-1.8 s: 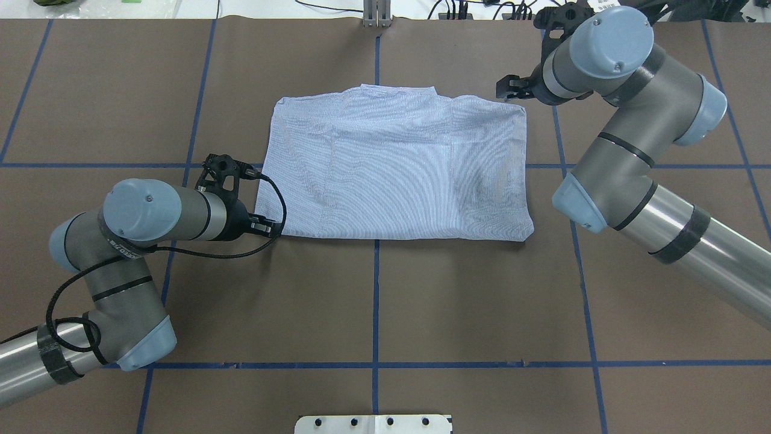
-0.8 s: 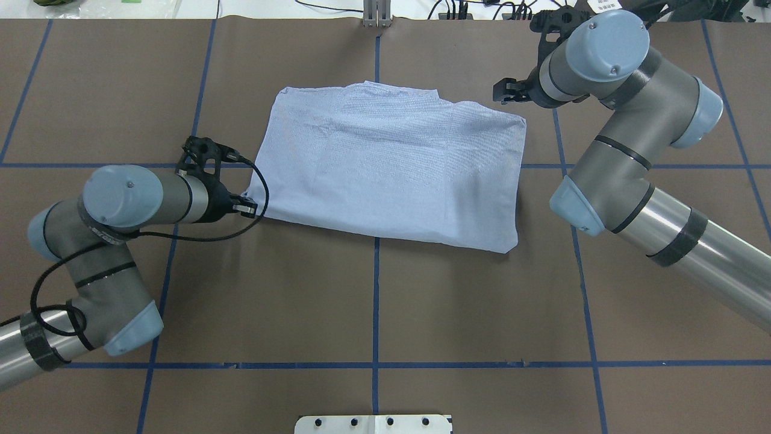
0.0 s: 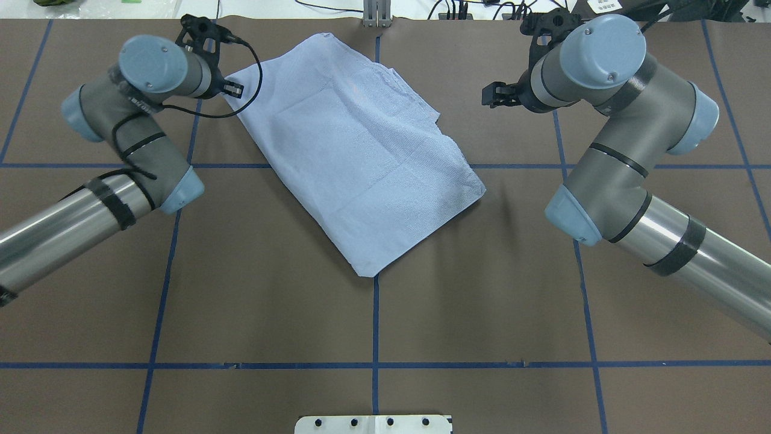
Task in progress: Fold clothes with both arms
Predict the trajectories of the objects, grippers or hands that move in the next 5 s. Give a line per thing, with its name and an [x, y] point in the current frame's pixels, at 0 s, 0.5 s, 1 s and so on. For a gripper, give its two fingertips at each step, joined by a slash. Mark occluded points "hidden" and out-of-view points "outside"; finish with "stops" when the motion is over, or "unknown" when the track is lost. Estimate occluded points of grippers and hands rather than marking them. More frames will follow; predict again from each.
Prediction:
light blue striped shirt: [354, 149] [330, 128] [317, 122] stops
robot's left gripper: [226, 89]/[227, 90] [218, 45]/[218, 45] [203, 36]/[207, 38] [177, 42]/[207, 57] [169, 41]/[207, 60] stops
robot's right gripper: [492, 103]/[538, 104] [476, 111]/[522, 113] [449, 127]/[494, 134] [414, 142]/[455, 160] [403, 156]/[441, 176] [401, 169]/[438, 187] [395, 171]/[432, 190] [393, 171]/[429, 189] [391, 171]/[425, 188] [391, 171]/[423, 187] [394, 173]/[407, 179]

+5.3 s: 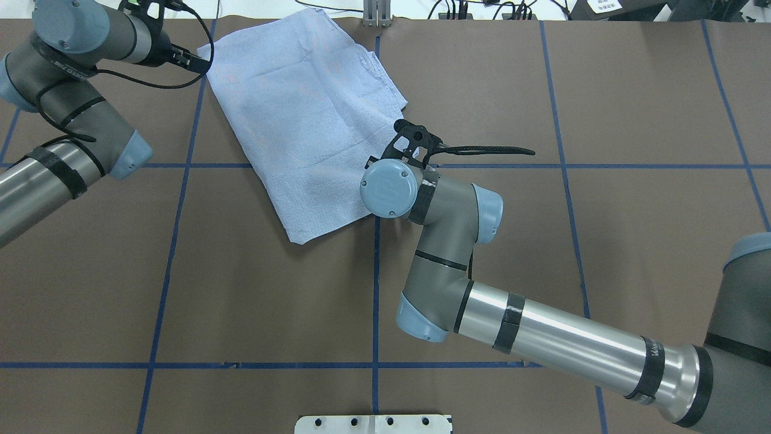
light blue striped shirt: [317, 122] [319, 131] [321, 140] [324, 145] [327, 150] [328, 151] [328, 151] [328, 151] [352, 190] [382, 239] [383, 238]
robot's left gripper: [168, 47]/[206, 66] [169, 59]/[206, 76] [193, 130]/[230, 135] [237, 231]/[271, 223] [270, 260]/[293, 248] [278, 268]/[299, 257] [281, 272]/[302, 260] [299, 265]/[304, 263] [316, 274]/[317, 273] [314, 317]/[315, 317] [312, 321]/[312, 321]
robot's right gripper: [398, 174]/[400, 175] [392, 171]/[394, 172] [397, 195]/[399, 196] [395, 205]/[397, 206] [396, 205]/[398, 206] [396, 205]/[398, 205] [395, 204]/[397, 205] [399, 205]/[401, 206] [426, 249]/[428, 250] [446, 311]/[449, 312] [454, 312]/[457, 313]

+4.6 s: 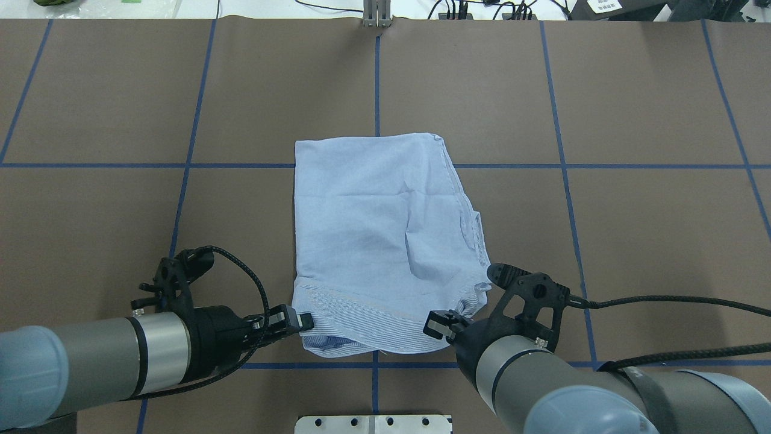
light blue striped shirt: [385, 245] [383, 236] [380, 228] [379, 220] [381, 210] [383, 201] stops
robot's left gripper: [312, 319]/[313, 319] [313, 317]/[314, 317] [320, 250]/[321, 250] [316, 178]/[316, 178] [315, 151]/[316, 151] [320, 138]/[320, 138] [311, 131]/[323, 128] [265, 124]/[304, 125] [167, 134]/[214, 149] outside/[19, 143] outside
robot's right gripper: [449, 316]/[451, 317] [453, 306]/[455, 306] [438, 241]/[440, 241] [426, 190]/[428, 191] [416, 168]/[418, 169] [422, 154]/[424, 155] [423, 141]/[429, 143] [417, 113]/[459, 121] [527, 102]/[579, 100] [727, 101]/outside outside

